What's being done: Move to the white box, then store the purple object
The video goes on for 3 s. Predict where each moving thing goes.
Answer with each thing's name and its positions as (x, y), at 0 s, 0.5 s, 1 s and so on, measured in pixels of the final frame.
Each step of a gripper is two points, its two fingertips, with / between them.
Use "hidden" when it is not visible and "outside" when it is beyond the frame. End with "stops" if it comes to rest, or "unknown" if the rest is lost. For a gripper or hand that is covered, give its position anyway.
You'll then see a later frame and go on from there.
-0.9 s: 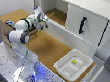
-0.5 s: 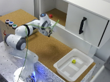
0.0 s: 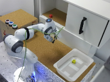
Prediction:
dark purple toy: (56, 38) (62, 45) (69, 51) (75, 58) (80, 63) (80, 64) (81, 64)
gripper: (57, 36)/(55, 35) (64, 43)/(62, 42) (74, 51)/(72, 50) (81, 56)/(79, 55) (83, 61)/(81, 59) (83, 61)/(81, 60) (82, 55)/(77, 51)

